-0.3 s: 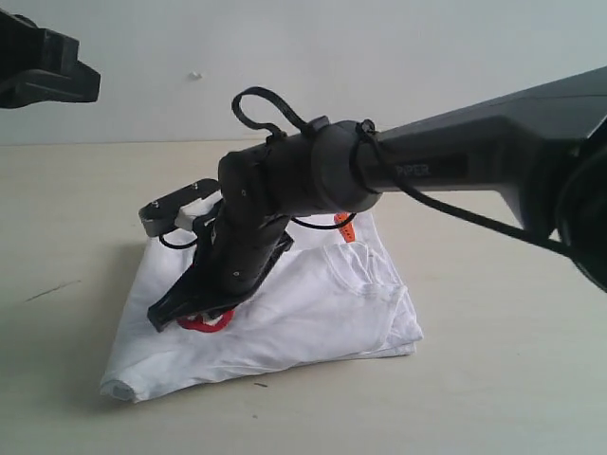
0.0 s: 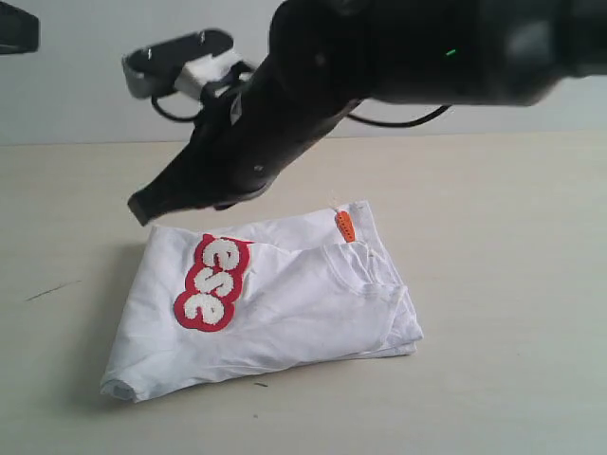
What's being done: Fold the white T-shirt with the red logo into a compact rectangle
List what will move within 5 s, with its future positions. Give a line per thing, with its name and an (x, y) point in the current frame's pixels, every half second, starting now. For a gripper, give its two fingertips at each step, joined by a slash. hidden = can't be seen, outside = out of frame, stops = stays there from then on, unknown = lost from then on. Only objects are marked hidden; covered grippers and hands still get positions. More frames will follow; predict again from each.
robot's left gripper: (32, 31)/(33, 31) outside outside outside outside outside outside outside outside outside outside
robot's right gripper: (187, 201)/(187, 201) outside outside outside stops

